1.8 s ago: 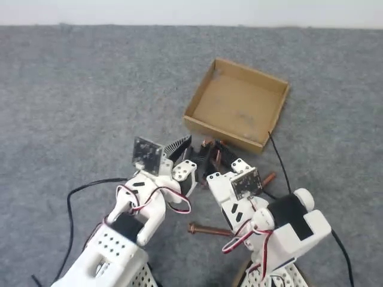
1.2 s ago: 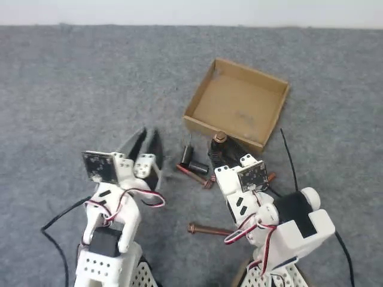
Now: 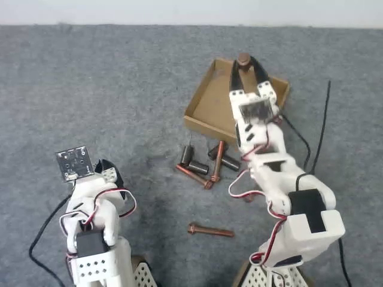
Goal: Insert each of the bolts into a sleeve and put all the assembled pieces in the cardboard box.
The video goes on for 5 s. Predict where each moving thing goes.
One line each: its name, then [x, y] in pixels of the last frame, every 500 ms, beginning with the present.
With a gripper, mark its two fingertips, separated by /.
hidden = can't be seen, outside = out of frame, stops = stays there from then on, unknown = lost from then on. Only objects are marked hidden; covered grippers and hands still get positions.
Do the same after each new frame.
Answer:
copper bolt: [244, 69] hidden [255, 113] [257, 120] hidden hidden [265, 127] stops
black sleeve: [244, 66] hidden hidden [260, 118] hidden hidden [267, 121] stops
right gripper: [236, 62]/[251, 58] [240, 77]/[254, 73] [247, 93]/[261, 93] [252, 110]/[266, 113] [253, 123]/[267, 125] [252, 137]/[266, 138] [225, 167]/[238, 160] [219, 178]/[230, 167] [220, 175]/[231, 163] [223, 172]/[232, 160] [226, 169]/[232, 158]

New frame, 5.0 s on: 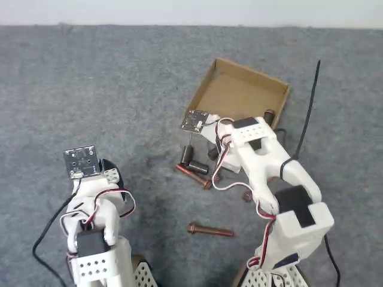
black sleeve: hidden [239, 173] [265, 185] hidden hidden hidden hidden hidden hidden hidden hidden
left gripper: [99, 160]/[104, 160] [99, 160]/[104, 160] [99, 160]/[104, 160] [99, 160]/[104, 160] [110, 164]/[114, 164] [103, 157]/[108, 157] [142, 173]/[147, 174] [163, 190]/[168, 195] [176, 205]/[181, 216] [186, 216]/[190, 229] [191, 221]/[193, 233]
right gripper: [226, 169]/[232, 158] [233, 177]/[240, 167] [260, 188]/[267, 179] [277, 198]/[287, 192] [286, 198]/[298, 194] stops

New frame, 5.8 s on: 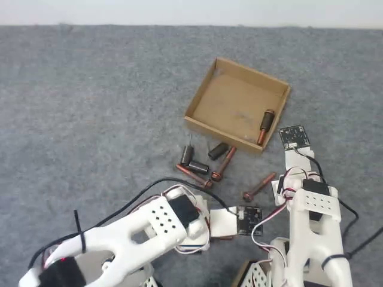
copper bolt: [211, 234] [209, 232] hidden hidden [193, 201] [194, 200] [192, 200] [191, 200] [188, 201] stops
left gripper: [198, 227]/[197, 239] [197, 227]/[196, 236] [188, 222]/[188, 229] [180, 212]/[182, 219] [179, 203]/[181, 210] [180, 199]/[182, 207] [179, 197]/[181, 209] [179, 191]/[179, 207] [176, 179]/[178, 193] [172, 180]/[180, 191] [170, 191]/[182, 198]

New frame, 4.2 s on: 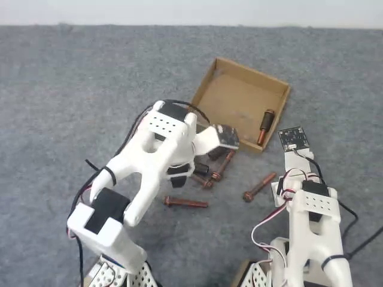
copper bolt: [186, 203] [186, 203] [186, 203] [186, 203] [186, 199] [189, 187] [189, 187] [186, 189] [176, 195] [145, 179] [134, 173]
left gripper: [174, 173]/[179, 187] [171, 185]/[181, 194] [169, 196]/[182, 200] [167, 200]/[181, 203] [164, 196]/[176, 198] [161, 184]/[174, 183] [167, 181]/[183, 178] [172, 180]/[183, 178] [170, 182]/[178, 182] [140, 167]/[148, 166] [128, 161]/[136, 160]
right gripper: [285, 198]/[297, 194] [285, 198]/[297, 194] [285, 198]/[297, 194] [285, 198]/[297, 194] [285, 198]/[297, 194] [285, 198]/[297, 194] [285, 198]/[297, 194] [285, 198]/[297, 194] [285, 198]/[297, 194] [285, 198]/[297, 194] [281, 171]/[294, 168]

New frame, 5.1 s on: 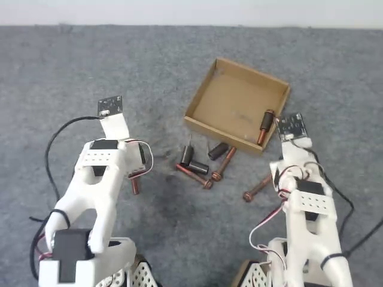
black sleeve: hidden [262, 109] [247, 110] [215, 113] [197, 123] [196, 138] [198, 148] [197, 152] [196, 157] [194, 159] [193, 160]
copper bolt: [133, 173] [133, 173] [133, 173] [133, 173] [133, 173] [133, 173] [135, 172] [138, 169] [141, 165] [150, 146] hidden
left gripper: [127, 161]/[135, 160] [127, 161]/[135, 160] [127, 161]/[135, 160] [127, 161]/[135, 160] [127, 161]/[135, 160] [127, 161]/[135, 160] [129, 159]/[137, 158] [132, 156]/[140, 155] [136, 153]/[143, 151] [145, 134]/[153, 133] [162, 116]/[170, 115]
right gripper: [280, 164]/[293, 161] [262, 124]/[275, 120] [240, 109]/[253, 104] [208, 112]/[221, 107] [191, 123]/[203, 119] [189, 137]/[202, 133] [192, 147]/[205, 142] [190, 152]/[203, 146] [189, 157]/[202, 150] [187, 159]/[200, 153] [186, 160]/[199, 154]

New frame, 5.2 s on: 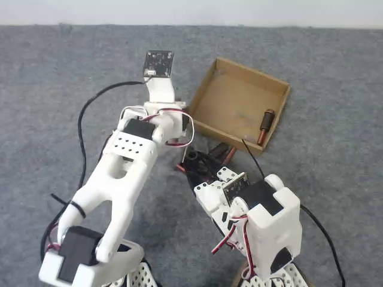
copper bolt: hidden [175, 118] [176, 118] [186, 130] [188, 135] [190, 145] [190, 154] [190, 158] [190, 158] [192, 160] [193, 163]
left gripper: [170, 111]/[178, 111] [171, 107]/[179, 108] [171, 110]/[180, 111] [181, 122]/[189, 124] [183, 127]/[191, 129] [186, 138]/[194, 139] [186, 148]/[194, 150] [184, 152]/[193, 154] [184, 152]/[193, 154] [185, 152]/[197, 156] [186, 152]/[201, 159]

